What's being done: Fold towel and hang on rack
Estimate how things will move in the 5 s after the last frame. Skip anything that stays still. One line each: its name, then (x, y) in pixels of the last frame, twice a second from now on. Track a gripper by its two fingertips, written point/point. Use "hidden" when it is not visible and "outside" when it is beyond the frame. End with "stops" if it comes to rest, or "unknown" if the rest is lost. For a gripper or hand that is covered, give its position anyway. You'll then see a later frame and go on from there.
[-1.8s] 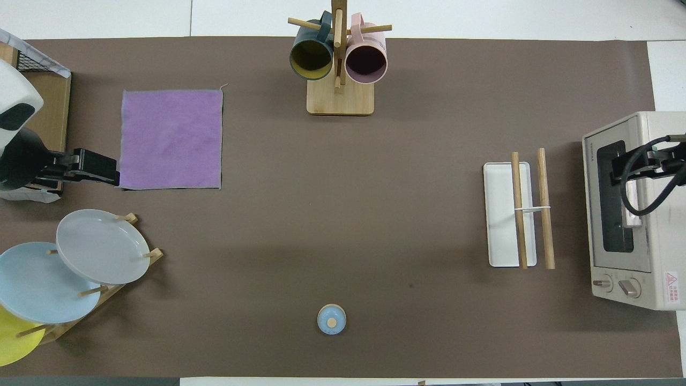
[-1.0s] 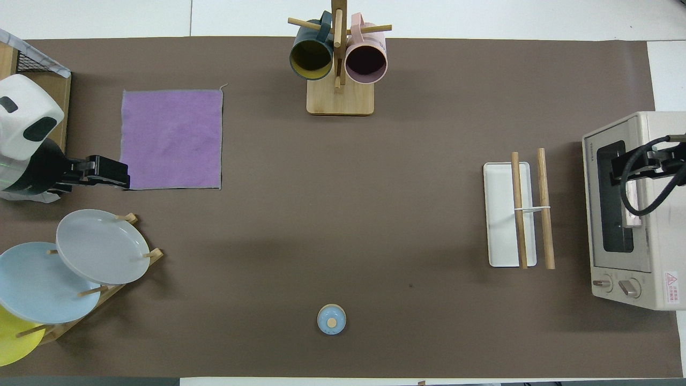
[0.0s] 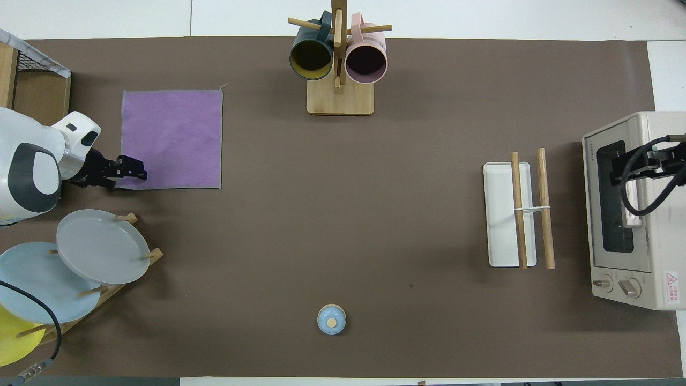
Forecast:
purple and grey towel: (171, 139) (171, 139) (171, 139) (172, 139) (186, 138) (216, 148) stops
robot's left gripper: (142, 174)/(109, 182) (137, 175)/(113, 181) (126, 178)/(124, 179) (125, 175)/(125, 175) (160, 158)/(159, 158) (228, 187)/(228, 186) (226, 187)/(197, 176) (200, 172)/(166, 165) (214, 170)/(186, 168) (210, 169)/(196, 168) (204, 169)/(203, 169)
robot's right gripper: (677, 178)/(615, 178) (677, 178)/(615, 178) (677, 178)/(615, 178) (676, 178)/(614, 178) (672, 177)/(610, 178) (668, 175)/(607, 177) (663, 174)/(602, 175) (661, 174)/(601, 175) (656, 173)/(595, 176) (653, 172)/(593, 174) (640, 168)/(580, 172)

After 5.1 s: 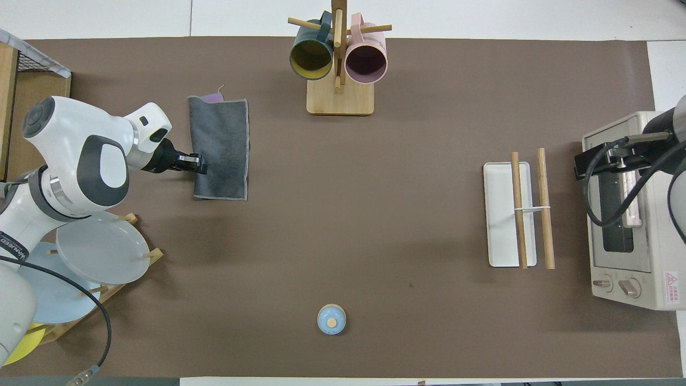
purple and grey towel: (220, 148) (209, 165) (225, 172) (269, 174) (317, 178) (330, 182) (334, 183) (333, 184) (332, 185) (334, 189) (360, 195)
robot's left gripper: (203, 168)/(202, 168) (196, 157)/(195, 158) (218, 157)/(217, 158) (260, 158)/(259, 159) (317, 154)/(317, 156) (331, 159)/(332, 160) (334, 160)/(334, 161) (333, 160)/(334, 162) (333, 160)/(334, 161) (333, 161)/(333, 162) (332, 152)/(341, 183)
robot's right gripper: (639, 168)/(579, 173) (576, 185)/(527, 168) (503, 169)/(484, 114) (426, 176)/(417, 116) (379, 195)/(370, 138) (383, 215)/(373, 158) (385, 217)/(374, 160) (370, 211)/(362, 154) (362, 194)/(359, 169) (360, 182)/(360, 181) (362, 189)/(362, 188)

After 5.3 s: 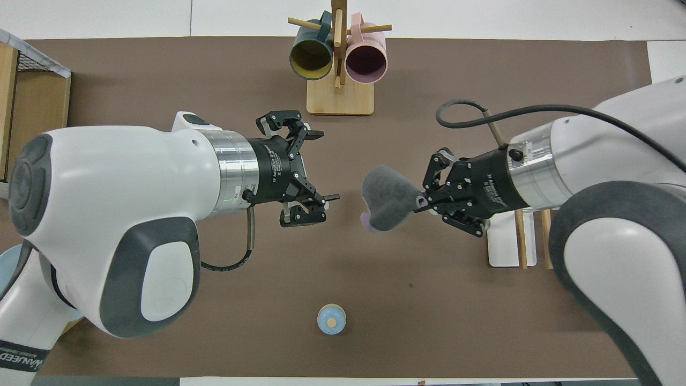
purple and grey towel: (390, 198) (478, 223) (494, 214) (471, 199) (483, 195) (513, 195) (534, 197) (532, 199) (521, 200) stops
robot's left gripper: (319, 136)/(333, 193) (267, 122)/(274, 178) (203, 119)/(190, 169) (163, 131)/(125, 165) (129, 156)/(73, 164) (126, 177)/(71, 179) (120, 164)/(63, 167) stops
robot's right gripper: (412, 205)/(412, 204) (524, 227)/(523, 226) (545, 214)/(545, 214) (493, 184)/(492, 185) (508, 162)/(508, 163) (560, 165)/(560, 165) (590, 177)/(589, 178) (606, 184)/(595, 194) (626, 171)/(587, 206) (665, 168)/(608, 190) (664, 169)/(605, 179)

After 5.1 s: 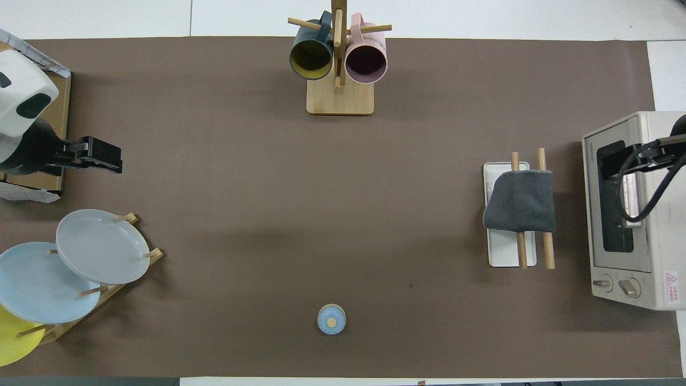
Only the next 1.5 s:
robot's right gripper: (666, 162)/(606, 171) (655, 160)/(594, 165) (660, 175)/(598, 180) (661, 165)/(599, 169)

